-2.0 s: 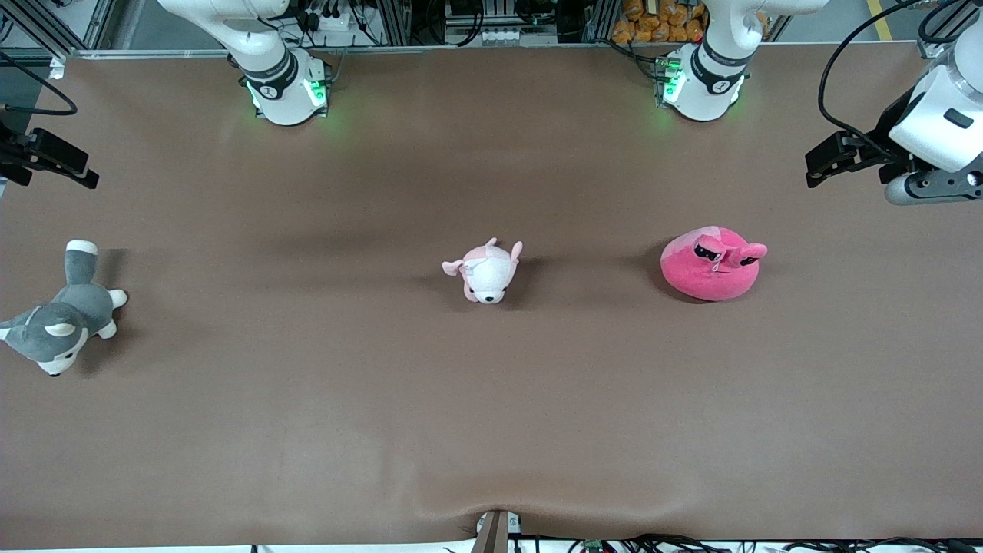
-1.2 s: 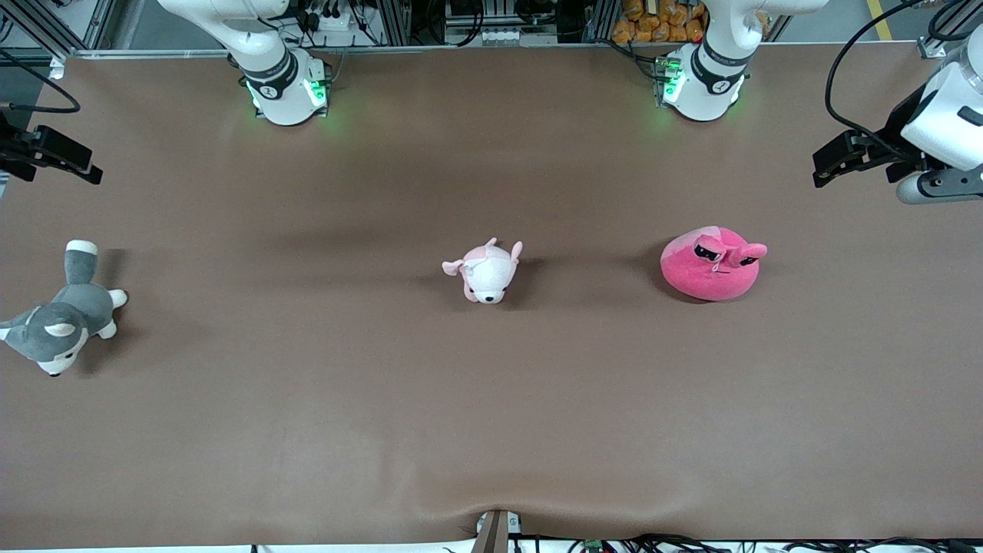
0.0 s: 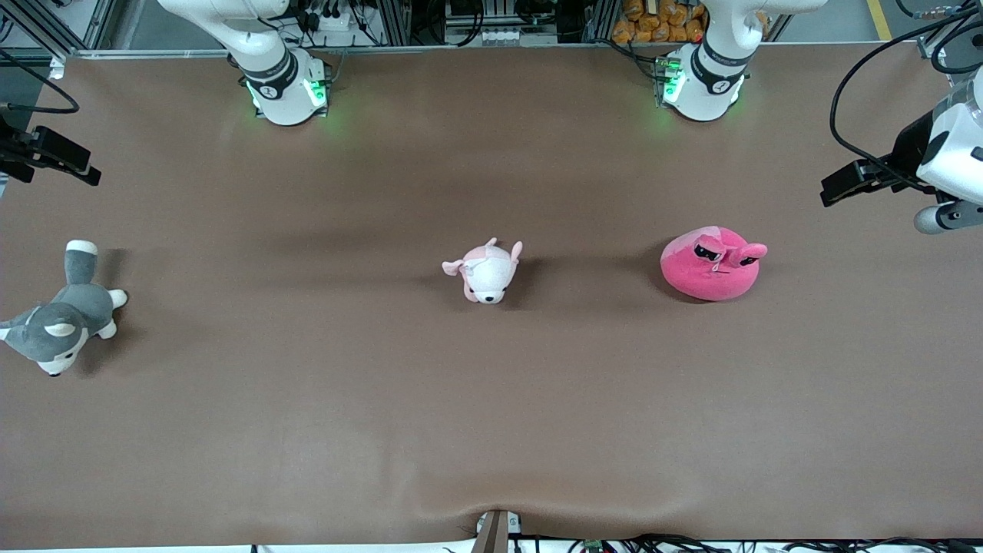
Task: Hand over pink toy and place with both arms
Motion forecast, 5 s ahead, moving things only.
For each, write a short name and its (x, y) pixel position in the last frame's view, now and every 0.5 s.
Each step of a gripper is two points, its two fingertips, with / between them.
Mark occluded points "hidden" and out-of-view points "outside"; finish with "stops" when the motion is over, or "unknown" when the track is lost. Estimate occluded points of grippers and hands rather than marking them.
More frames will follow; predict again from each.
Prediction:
bright pink round plush toy: (711, 264) (711, 264) (711, 264) (711, 264) (711, 264) (711, 264) (711, 264) (714, 268) (712, 270) (698, 253) (656, 231)
robot's left gripper: (830, 203)/(894, 188) (834, 226)/(892, 206) (819, 258)/(856, 220) (799, 268)/(815, 224) (745, 271)/(752, 227) (751, 270)/(750, 228) (753, 262)/(752, 235) (746, 256)/(745, 250) (751, 257)/(751, 251) (738, 238)/(739, 232) (697, 214)/(698, 208)
robot's right gripper: (35, 177)/(96, 180) (34, 177)/(96, 180) (33, 177)/(96, 180) (34, 177)/(96, 180) (34, 177)/(96, 180) (37, 179)/(99, 181) (41, 181)/(102, 183) (48, 188)/(109, 189) (58, 200)/(115, 206) (133, 228)/(185, 241) (187, 255)/(238, 269)

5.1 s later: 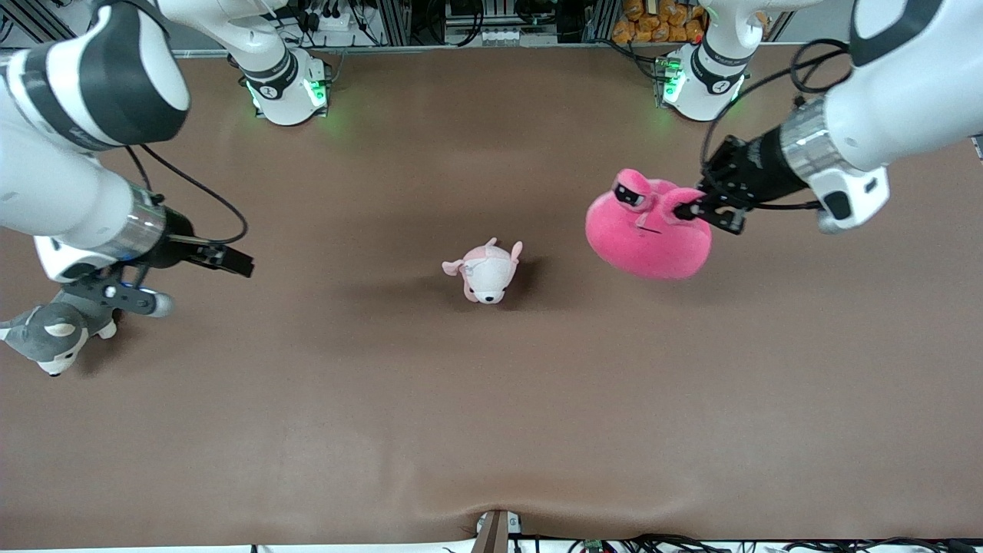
bright pink round plush toy: (648, 227) (555, 218) (499, 226) (490, 243) (480, 251) (478, 249) (480, 251) (447, 261) (350, 289) (292, 298) (250, 299)
robot's left gripper: (686, 209)/(687, 202) (580, 195)/(580, 188) (515, 197)/(514, 191) (500, 214)/(498, 207) (489, 223)/(487, 217) (487, 221)/(485, 214) (491, 225)/(489, 218) (509, 230)/(507, 214) (597, 260)/(610, 208) (686, 275)/(715, 231) (739, 257)/(789, 230)
robot's right gripper: (196, 257)/(247, 270) (287, 253)/(332, 257) (366, 258)/(410, 221) (404, 228)/(442, 181) (419, 253)/(448, 202) (429, 253)/(452, 207) (444, 236)/(449, 227) (414, 245)/(418, 237) (321, 274)/(325, 267) (235, 295)/(238, 288) (206, 297)/(208, 290)

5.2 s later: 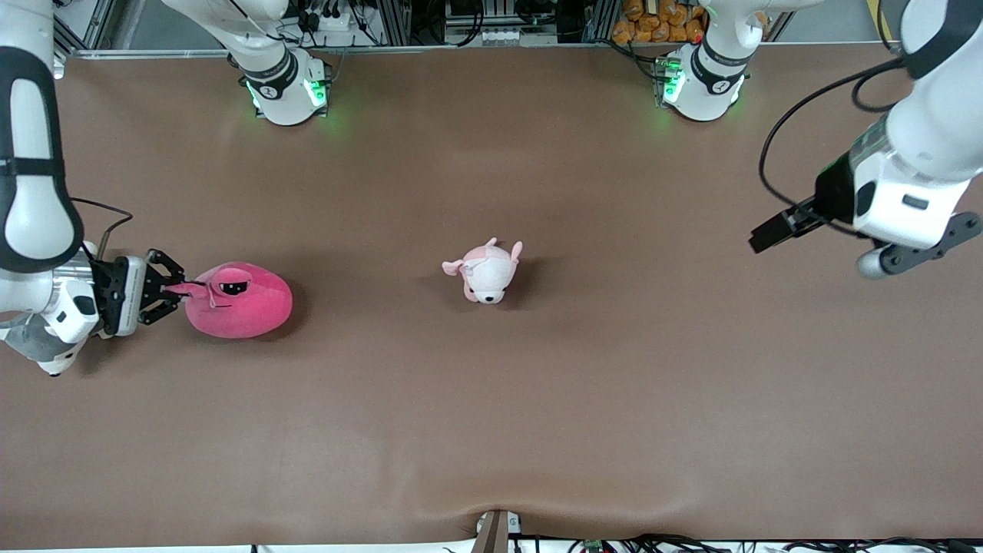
robot's left gripper: (759, 248)/(811, 223) (811, 199)/(872, 181) (834, 181)/(896, 168) (848, 175)/(911, 167) (835, 175)/(899, 170) (830, 177)/(894, 172) (821, 178)/(885, 174) (822, 178)/(886, 174) (810, 174)/(875, 170) (847, 172)/(915, 163) (849, 172)/(918, 163)
robot's right gripper: (199, 291)/(200, 284) (192, 285)/(193, 278) (182, 302)/(190, 271) (165, 294)/(190, 253) (121, 259)/(164, 225) (74, 214)/(133, 193) (67, 179)/(126, 183) (60, 171)/(120, 179) stops

